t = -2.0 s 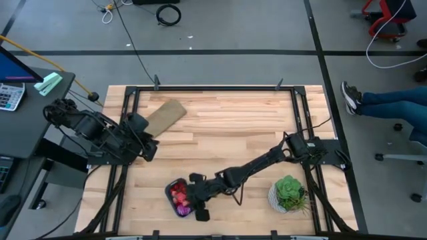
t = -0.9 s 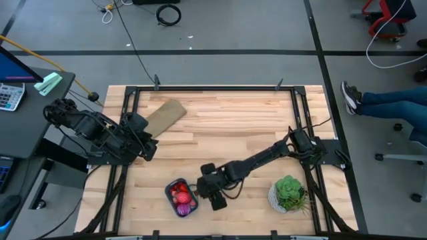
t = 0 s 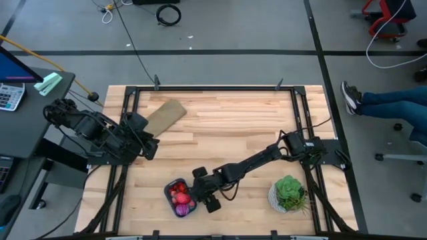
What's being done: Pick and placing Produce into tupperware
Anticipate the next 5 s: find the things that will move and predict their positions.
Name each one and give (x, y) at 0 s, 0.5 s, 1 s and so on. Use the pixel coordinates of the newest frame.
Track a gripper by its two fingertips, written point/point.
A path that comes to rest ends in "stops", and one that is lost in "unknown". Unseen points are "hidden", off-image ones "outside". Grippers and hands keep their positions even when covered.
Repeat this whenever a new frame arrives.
robot's right gripper: (198, 201)/(194, 192) (197, 200)/(195, 191) (199, 199)/(198, 189) (200, 198)/(200, 189) (201, 195)/(200, 190) (199, 194)/(199, 190) (178, 198)/(179, 194) (179, 206)/(179, 201) (182, 209)/(181, 204) (175, 209)/(175, 204) (177, 204)/(177, 200)

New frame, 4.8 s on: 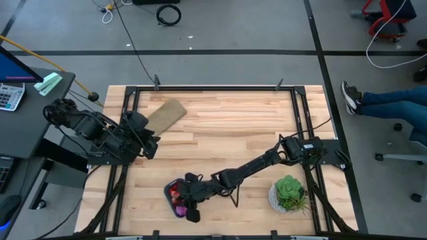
robot's left gripper: (154, 133)/(160, 138) (154, 133)/(160, 138) (154, 132)/(160, 138) (154, 132)/(160, 138) (155, 133)/(160, 139) (134, 125)/(138, 130) (120, 94)/(120, 98) (155, 125)/(154, 131) (140, 114)/(138, 119) (136, 111)/(132, 117) (137, 113)/(134, 118)
robot's right gripper: (175, 206)/(175, 202) (178, 207)/(178, 202) (180, 209)/(180, 204) (179, 212)/(179, 204) (192, 196)/(192, 186) (263, 159)/(258, 150) (299, 146)/(290, 134) (290, 170)/(279, 161) (300, 149)/(291, 141) (289, 150)/(281, 142) (284, 151)/(278, 143)

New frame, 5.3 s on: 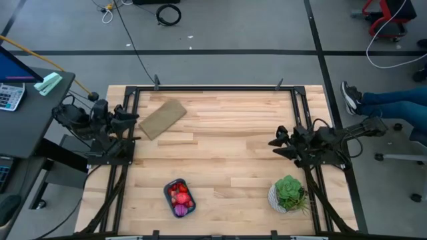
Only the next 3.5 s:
robot's left gripper: (140, 117)/(138, 122) (146, 126)/(144, 132) (158, 155)/(153, 162) (164, 152)/(161, 159) (160, 169)/(155, 176) stops

